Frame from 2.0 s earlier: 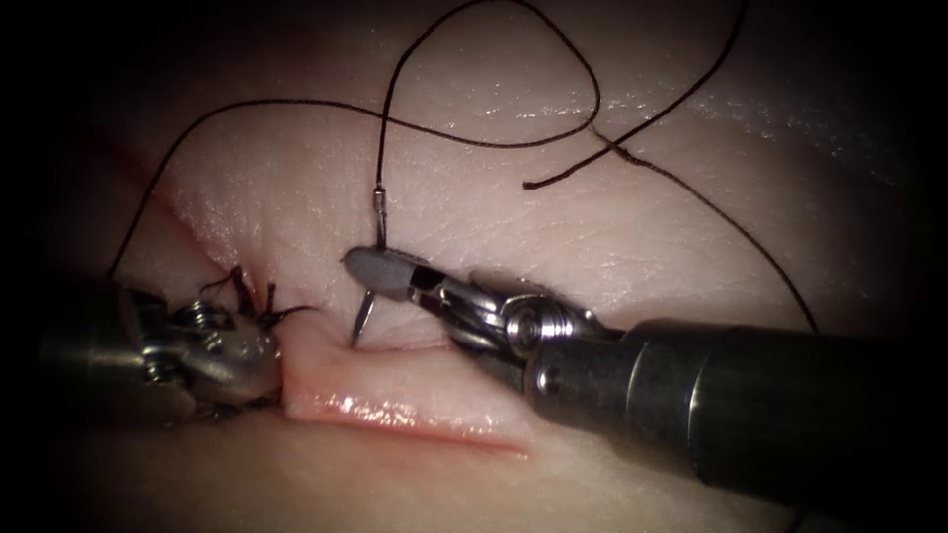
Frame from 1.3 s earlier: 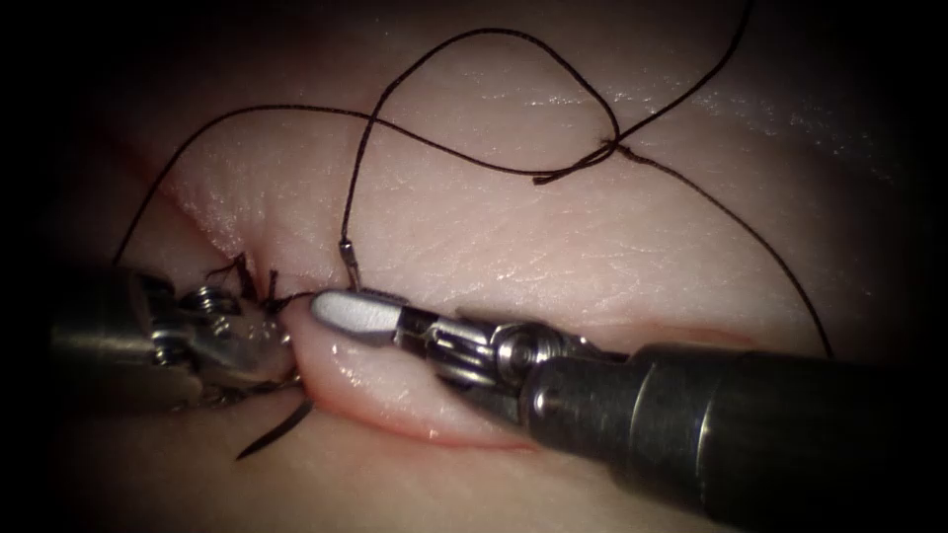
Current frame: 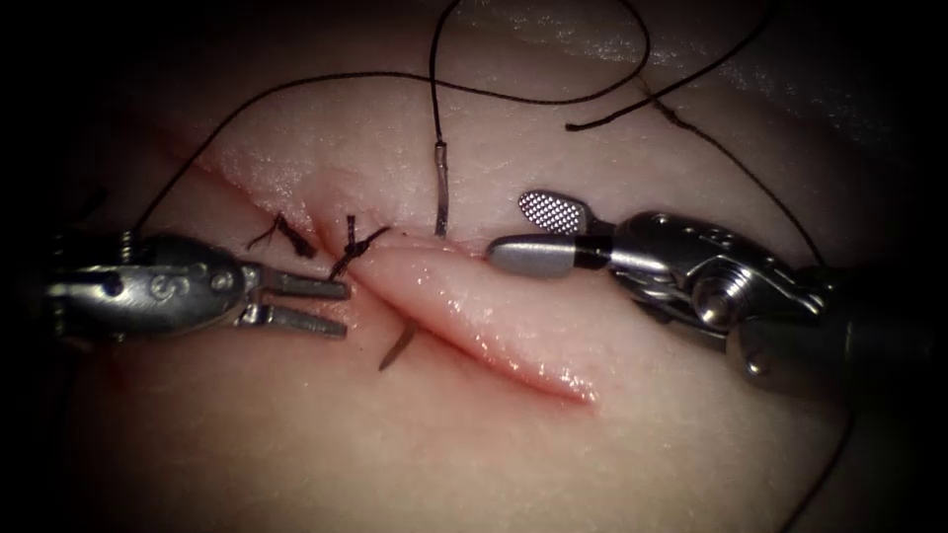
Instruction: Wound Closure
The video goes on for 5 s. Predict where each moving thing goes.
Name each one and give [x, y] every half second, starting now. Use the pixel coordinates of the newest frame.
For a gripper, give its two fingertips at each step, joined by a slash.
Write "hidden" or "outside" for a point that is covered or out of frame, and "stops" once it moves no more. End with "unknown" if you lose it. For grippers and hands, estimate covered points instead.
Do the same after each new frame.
curved suture needle: [431, 266] [437, 259] [446, 255] [440, 267] [403, 307] [366, 346] [364, 344] [413, 278] [463, 211] [487, 198] [495, 216]
black suture thread: [474, 98] [475, 97] [477, 94] [478, 97] [479, 111] [481, 125] [475, 135] [459, 141] [443, 146] stops
left gripper: [350, 290]/[347, 330] [404, 287]/[393, 368] [437, 313]/[428, 364] [438, 320]/[431, 352] [395, 328]/[386, 362] [353, 336]/[341, 373] [349, 334]/[337, 374] [402, 319]/[394, 360] [456, 304]/[451, 346] [481, 308]/[477, 350] [489, 324]/[484, 364]
right gripper: [486, 253]/[518, 200] [476, 258]/[510, 205] [471, 260]/[505, 205] [469, 264]/[503, 209] [470, 264]/[505, 210] [472, 264]/[507, 211] [477, 255]/[512, 206] [487, 233]/[524, 192] [498, 212]/[535, 179] [477, 209]/[515, 180] [444, 215]/[480, 190]

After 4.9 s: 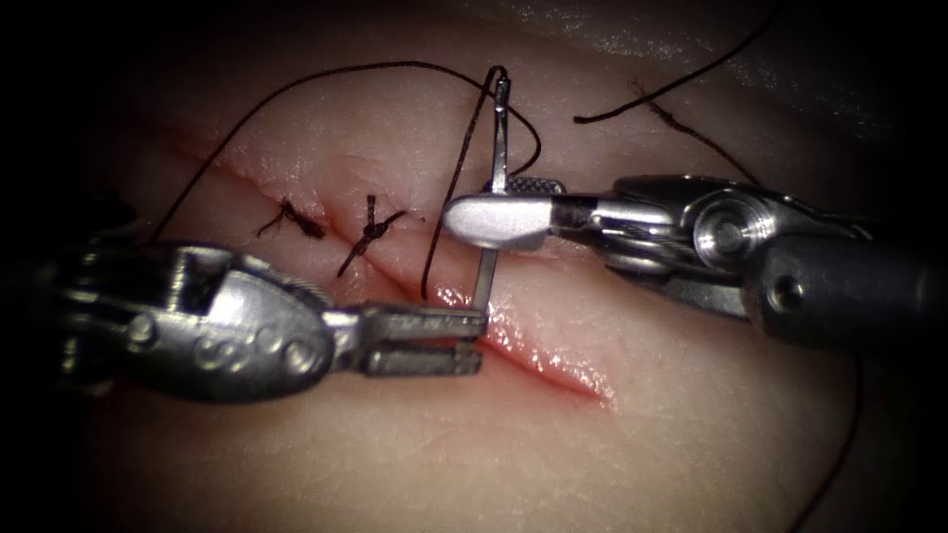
curved suture needle: [492, 215] [509, 221] [529, 222] [527, 243] [526, 252] [526, 255] [490, 293] [490, 261] [483, 252] [443, 281] [424, 264]
black suture thread: [437, 151] [443, 151] [447, 151] [447, 153] [447, 154] [447, 157] [437, 155] [437, 150] [437, 148] [422, 160] [415, 160]
left gripper: [486, 323]/[481, 363] [502, 330]/[494, 370] [417, 255]/[401, 425] [372, 317]/[364, 373] [391, 271]/[385, 289] [413, 298]/[407, 315] [431, 278]/[427, 295] [423, 280]/[418, 338] [416, 278]/[415, 355] [409, 272]/[409, 354] [391, 241]/[385, 314]
right gripper: [443, 218]/[483, 190] [449, 205]/[468, 192] [475, 178]/[489, 163] [481, 188]/[496, 168] [480, 192]/[496, 172] [480, 194]/[496, 173] [447, 224]/[465, 200] [452, 187]/[470, 158] [452, 172]/[474, 144] [419, 209]/[438, 178] [397, 200]/[415, 166]

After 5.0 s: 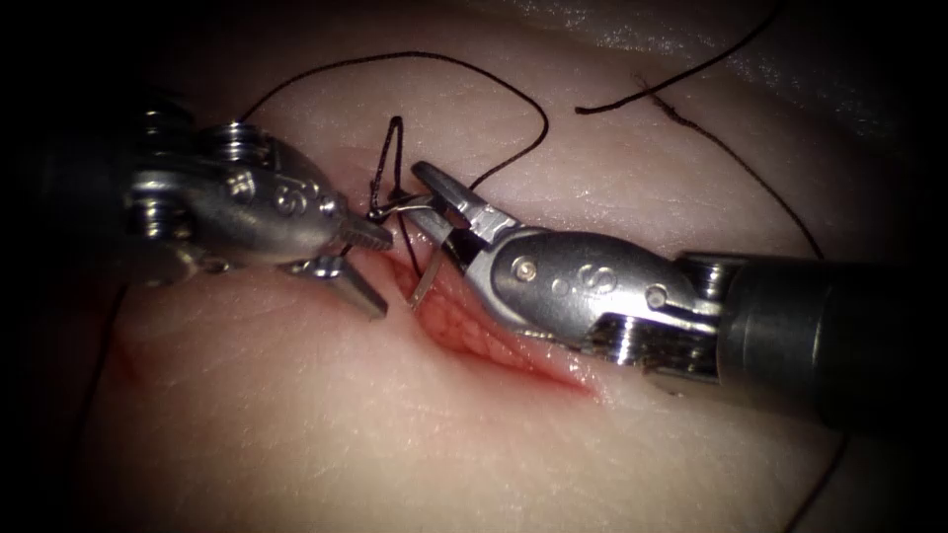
curved suture needle: [424, 264] [446, 246] [462, 237] [453, 243] [445, 249] [436, 253] [425, 265] [417, 271] [418, 269] [407, 273] [384, 284]
black suture thread: [415, 160] [421, 155] [429, 151] [425, 153] [422, 155] [417, 159] [412, 167] [408, 172] [406, 173] [399, 178] [388, 186]
left gripper: [391, 241]/[385, 314] [374, 322]/[371, 367] [378, 350]/[376, 389] [370, 360]/[370, 399] [367, 364]/[365, 402] [352, 366]/[350, 403] [329, 363]/[327, 400] [300, 373]/[297, 409] [295, 383]/[294, 417] [292, 383]/[291, 416] [278, 380]/[276, 413]
right gripper: [397, 200]/[415, 166] [417, 179]/[436, 150] [440, 162]/[461, 132] [435, 170]/[455, 140] [429, 174]/[449, 150] [417, 176]/[437, 156] [404, 196]/[423, 171] [395, 207]/[415, 184] [393, 213]/[411, 195] [376, 227]/[391, 212] [348, 246]/[362, 232]

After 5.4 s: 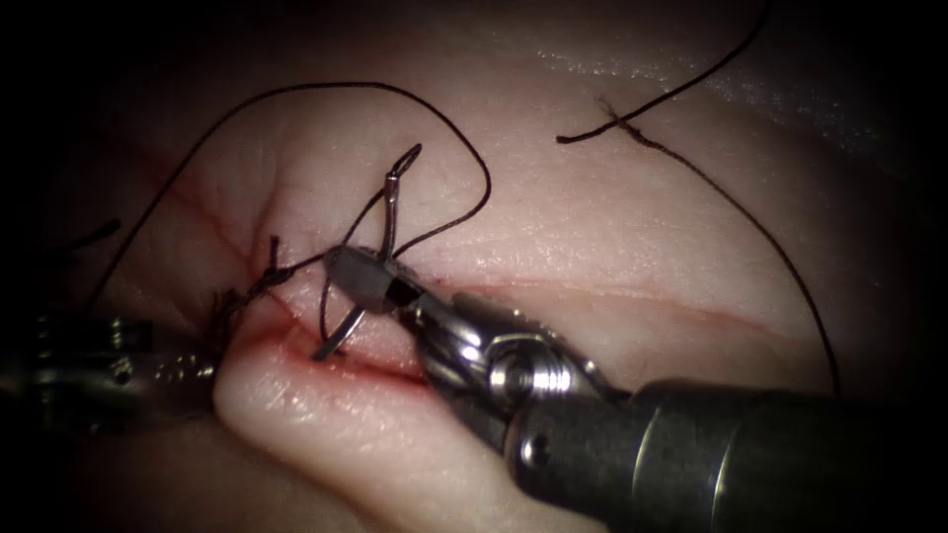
curved suture needle: [366, 293] [354, 290] [342, 289] [330, 289] [319, 293] [279, 302] [231, 314] [300, 313] [405, 266] [430, 255] [410, 285]
black suture thread: [379, 192] [372, 191] [364, 190] [357, 189] [351, 186] [346, 177] [342, 167] [363, 152] [394, 148] [404, 148] [404, 153]
left gripper: [267, 378]/[264, 410] [246, 379]/[243, 412] [230, 381]/[227, 413] [221, 381]/[218, 413] [217, 381]/[214, 413] [216, 379]/[213, 412] [216, 378]/[213, 411] [238, 366]/[233, 396] [278, 336]/[276, 358] [339, 282]/[334, 327] [351, 297]/[343, 345]
right gripper: [326, 261]/[339, 249] [309, 261]/[321, 250] [294, 262]/[304, 251] [280, 265]/[290, 254] [264, 271]/[274, 261] [221, 267]/[233, 258] [172, 260]/[185, 252] [289, 249]/[300, 240] [433, 258]/[458, 233] [467, 274]/[494, 241] [469, 282]/[495, 243]

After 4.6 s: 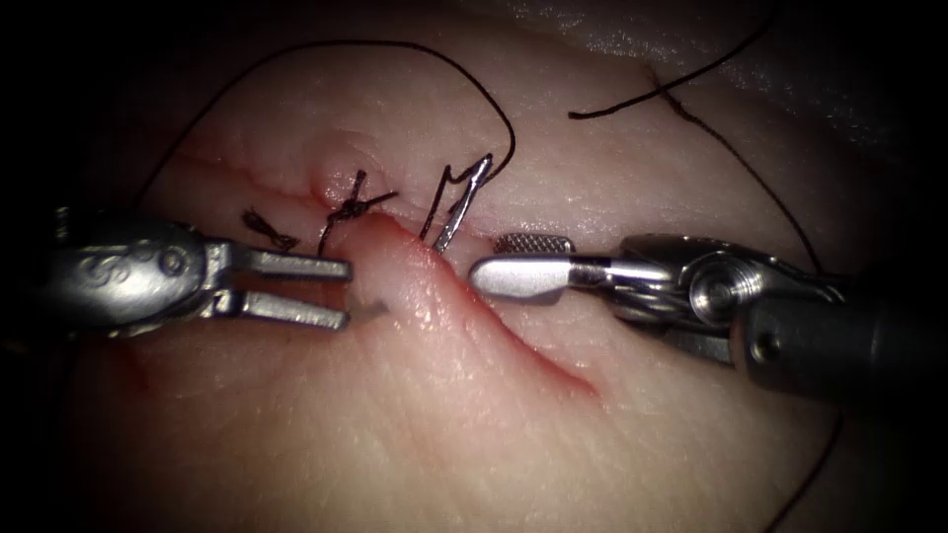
curved suture needle: [431, 255] [405, 293] [379, 332] [353, 370] [294, 342] [235, 313] [197, 285] [188, 256] [181, 200] [156, 162] [118, 148]
black suture thread: [404, 148] [404, 154] [404, 160] [404, 166] [396, 168] [387, 169] [378, 172] [367, 176] [358, 173] [344, 204] [326, 259]
left gripper: [353, 271]/[347, 321] [351, 304]/[342, 351] [350, 337]/[338, 381] [348, 370]/[333, 412] [236, 345]/[223, 378] [124, 320]/[113, 344] [57, 300]/[48, 319] [59, 289]/[51, 306] [49, 240]/[43, 257] [36, 201]/[34, 219] [27, 185]/[30, 203]
right gripper: [470, 277]/[496, 243] [469, 284]/[495, 243] [469, 291]/[493, 244] [468, 298]/[492, 244] [422, 336]/[439, 259] [376, 375]/[386, 274] [353, 401]/[361, 291] [367, 409]/[379, 312] [394, 370]/[403, 322] [371, 411]/[384, 351] [308, 526]/[333, 398]

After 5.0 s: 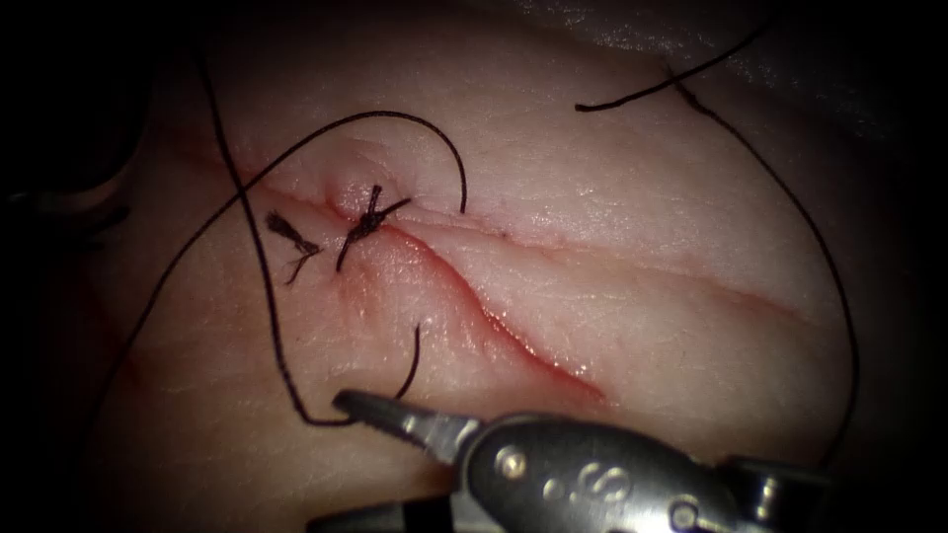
curved suture needle: [118, 148] hidden hidden [209, 118] [129, 123] hidden hidden [95, 130] [104, 133] [104, 133] hidden
black suture thread: [326, 259] [304, 252] [311, 252] [342, 344] [328, 363] [310, 363] [298, 363] [289, 363] [311, 363] [407, 289] [389, 303]
left gripper: [27, 185]/[30, 203] outside outside [147, 158]/[159, 200] [67, 144]/[77, 171] outside outside [38, 145]/[47, 166] [47, 151]/[56, 172] [47, 151]/[56, 172] outside
right gripper: [308, 526]/[333, 398] [396, 403]/[425, 289] [403, 332]/[409, 312] outside [410, 517]/[430, 366] [408, 437]/[424, 309] [401, 397]/[411, 317] [393, 419]/[396, 394] outside [401, 511]/[416, 361] [389, 472]/[396, 342]

